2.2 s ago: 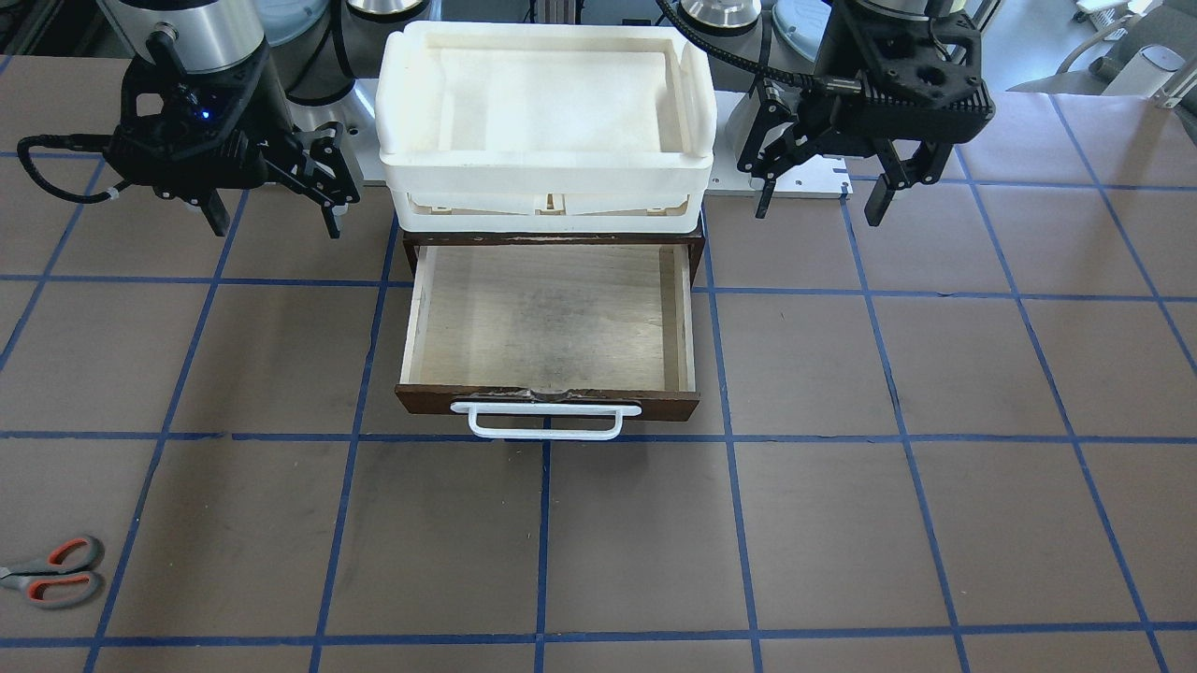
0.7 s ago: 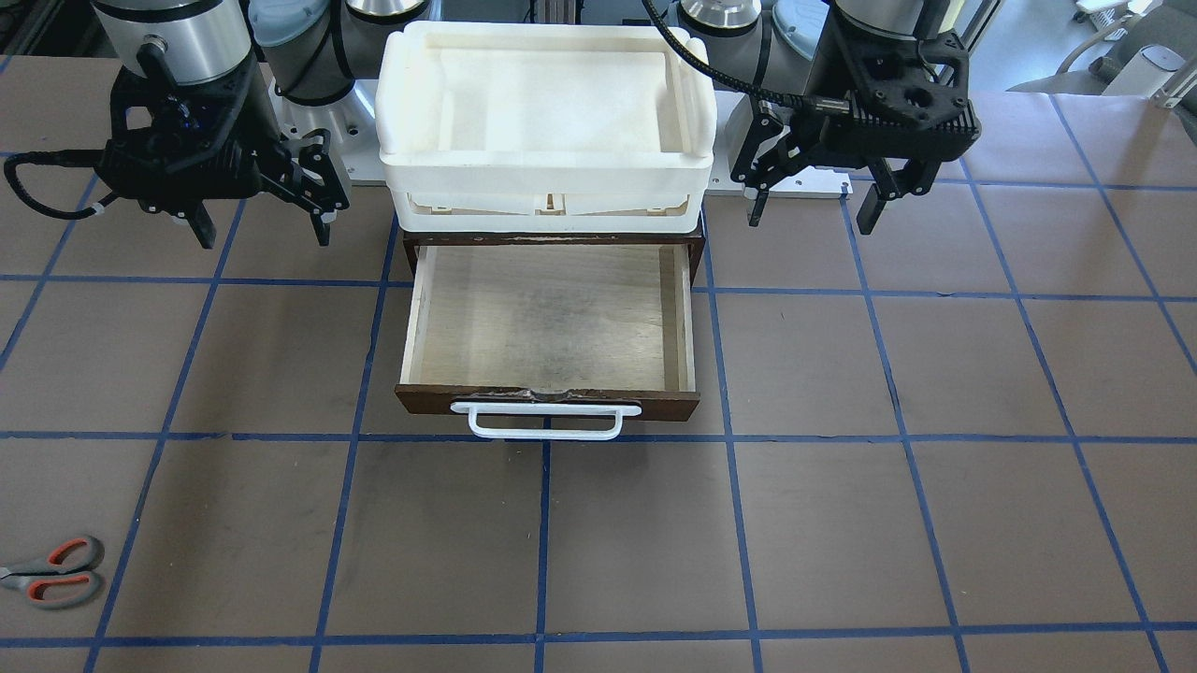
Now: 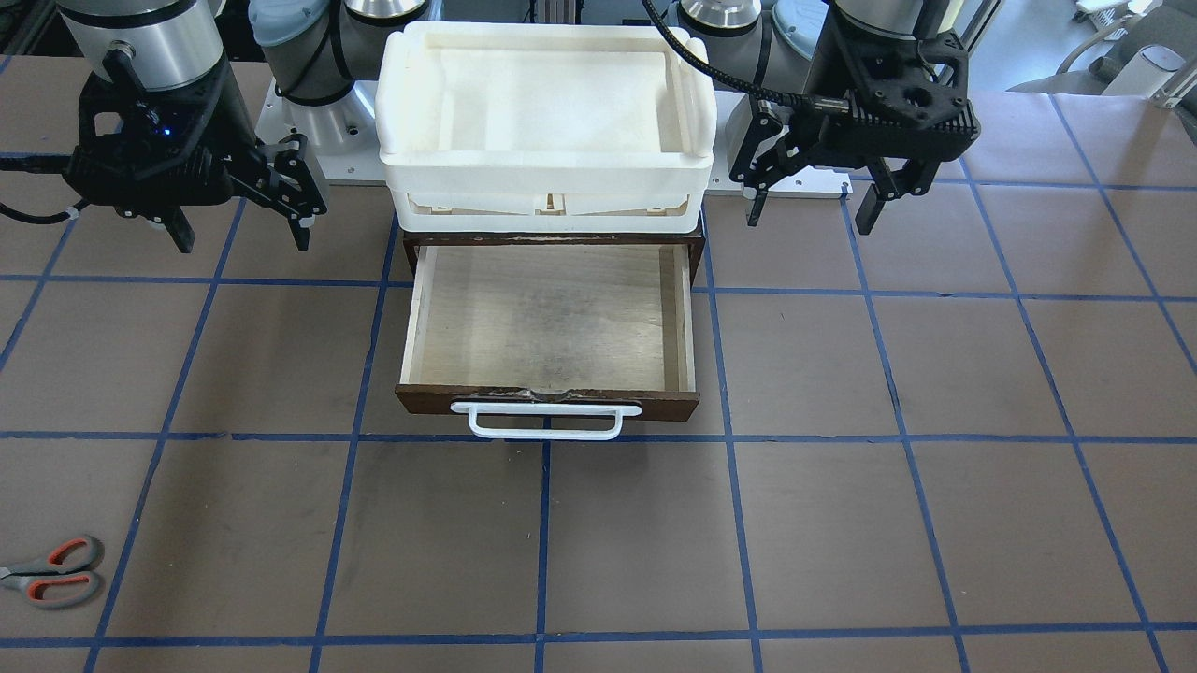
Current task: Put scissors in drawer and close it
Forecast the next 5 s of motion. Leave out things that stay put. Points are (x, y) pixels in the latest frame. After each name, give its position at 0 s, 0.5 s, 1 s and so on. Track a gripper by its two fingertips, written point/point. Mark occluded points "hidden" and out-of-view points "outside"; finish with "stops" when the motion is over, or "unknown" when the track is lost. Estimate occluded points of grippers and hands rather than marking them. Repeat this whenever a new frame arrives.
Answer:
left gripper: (185, 252)/(303, 249) (154, 260)/(273, 252) (121, 270)/(238, 257) (70, 299)/(160, 283) (19, 329)/(82, 310) (0, 387)/(43, 368) (0, 461)/(29, 445) (0, 503)/(23, 484) (0, 531)/(21, 507) (0, 560)/(19, 530) (0, 591)/(12, 554)

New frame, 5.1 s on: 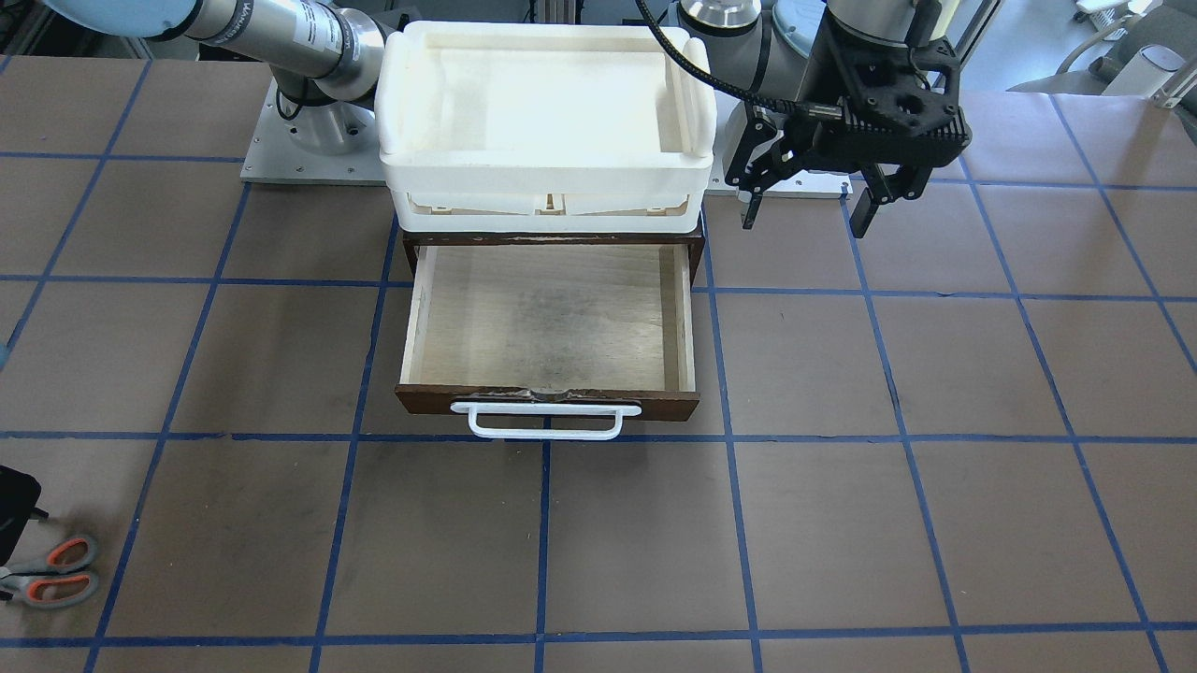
scissors with orange and grey handles: (37, 572) (33, 561) (28, 551) (23, 520) (69, 456) (177, 371) (305, 328) (449, 322) (516, 324) (533, 331) (550, 338)
left gripper: (0, 594)/(11, 557) (0, 582)/(9, 551) (0, 570)/(7, 545) (0, 538)/(3, 516) (43, 472)/(46, 452) (141, 385)/(151, 366) (267, 339)/(280, 321) (417, 331)/(430, 313) (486, 333)/(499, 315) (505, 341)/(516, 322) (523, 350)/(533, 330)

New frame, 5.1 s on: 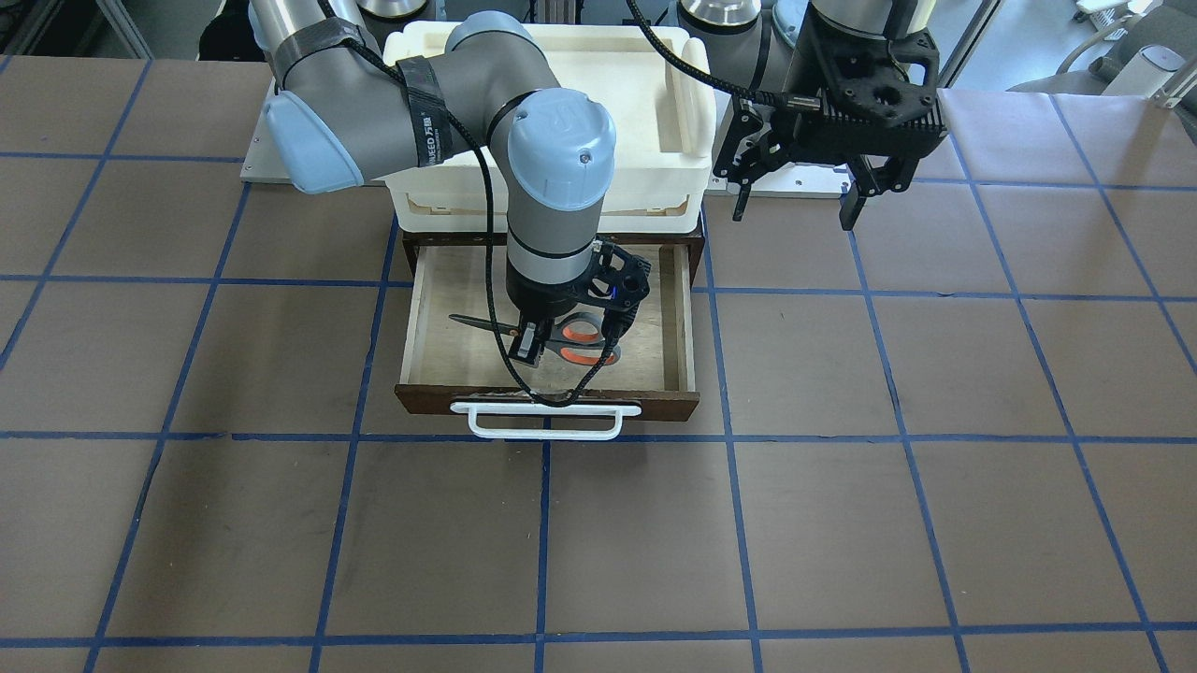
scissors with orange and grey handles: (552, 338) (551, 359) (550, 372) stops
left gripper: (526, 351)/(535, 331) (503, 358)/(554, 321) (436, 358)/(521, 315) (291, 346)/(396, 319) (174, 332)/(294, 318) (194, 304)/(309, 298) (215, 276)/(324, 277) (232, 252)/(336, 260) stops
right gripper: (737, 221)/(847, 228) (737, 222)/(846, 230) (736, 222)/(845, 232) (735, 222)/(844, 232) (733, 222)/(843, 232) (732, 222)/(843, 231) (732, 221)/(842, 230) (730, 226)/(840, 236) (723, 260)/(832, 270) (715, 293)/(824, 304) (686, 373)/(796, 385)

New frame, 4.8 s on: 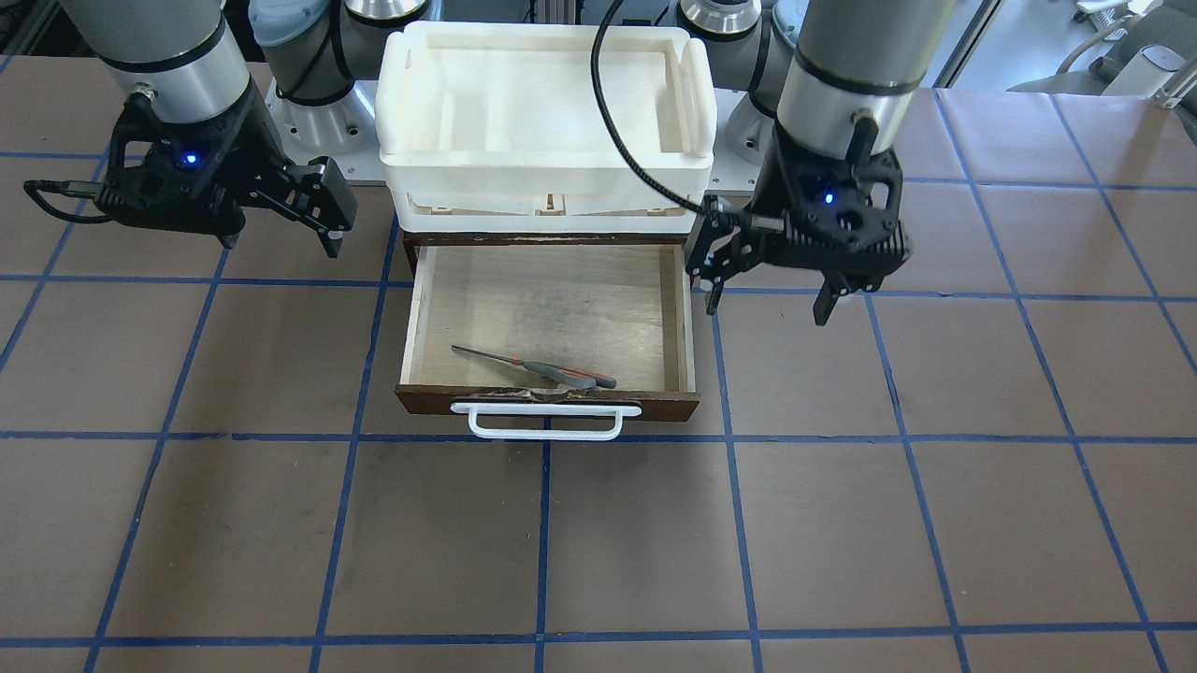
scissors with orange and grey handles: (550, 372) (550, 372) (550, 372) (550, 372) (550, 372) (550, 372) (550, 372) (550, 372) (549, 364) (548, 352) (548, 348)
right gripper: (711, 312)/(819, 323) (653, 454)/(765, 467) (612, 480)/(716, 491) (573, 493)/(668, 504) (552, 499)/(640, 510) (552, 493)/(637, 507) (552, 488)/(636, 502) (552, 483)/(635, 497) (553, 466)/(635, 481) (555, 443)/(637, 458) (557, 426)/(639, 441)

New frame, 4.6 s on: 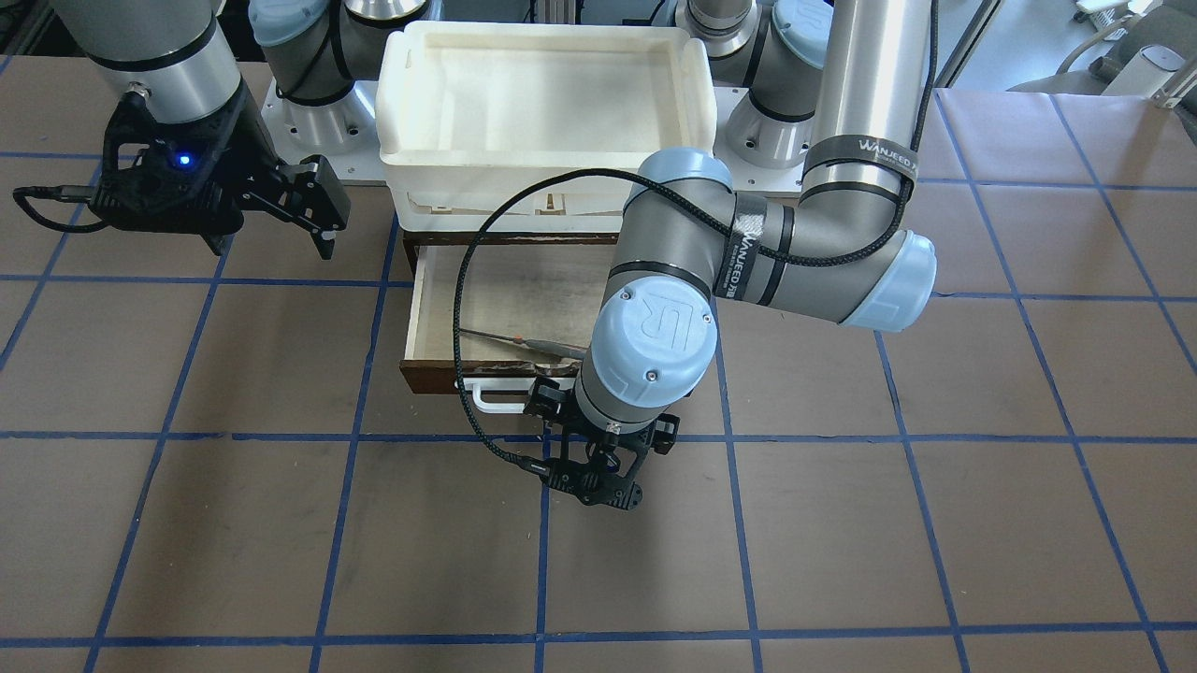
scissors with orange and grey handles: (548, 348) (548, 348) (548, 348) (548, 348) (548, 348) (548, 337) (548, 319) (548, 308) hidden hidden hidden
wooden drawer with white handle: (550, 316) (550, 316) (550, 316) (550, 316) (550, 316) (550, 307) (551, 294) (552, 282) (553, 274) (553, 266) (554, 263)
right gripper: (556, 436)/(638, 451) (557, 422)/(640, 437) (551, 449)/(633, 462) (547, 467)/(629, 480) (549, 451)/(633, 465) (553, 429)/(636, 444) (557, 405)/(638, 418) (560, 382)/(641, 395) (563, 362)/(643, 375) (566, 342)/(645, 355) (565, 334)/(643, 348)

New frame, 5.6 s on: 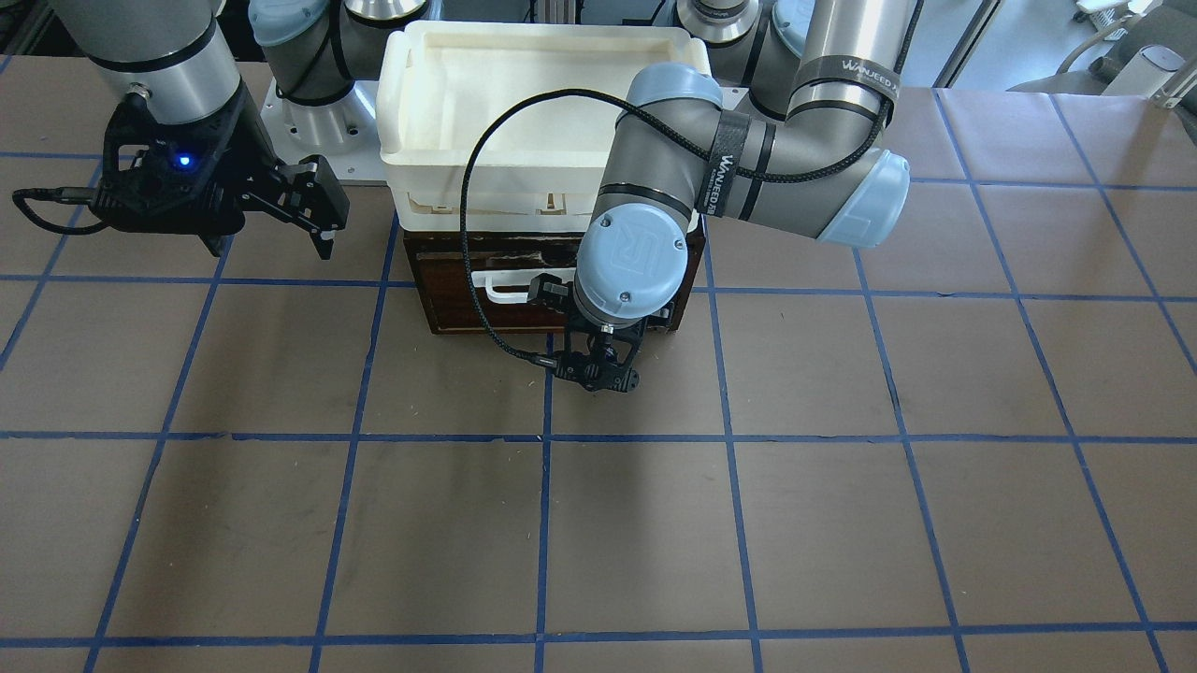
right gripper: (561, 331)/(640, 344) (562, 330)/(642, 343) (564, 328)/(645, 342) (565, 327)/(647, 340) (691, 300)/(785, 304) (808, 273)/(915, 268) (813, 254)/(918, 251) (815, 237)/(918, 237) (799, 235)/(905, 237) stops

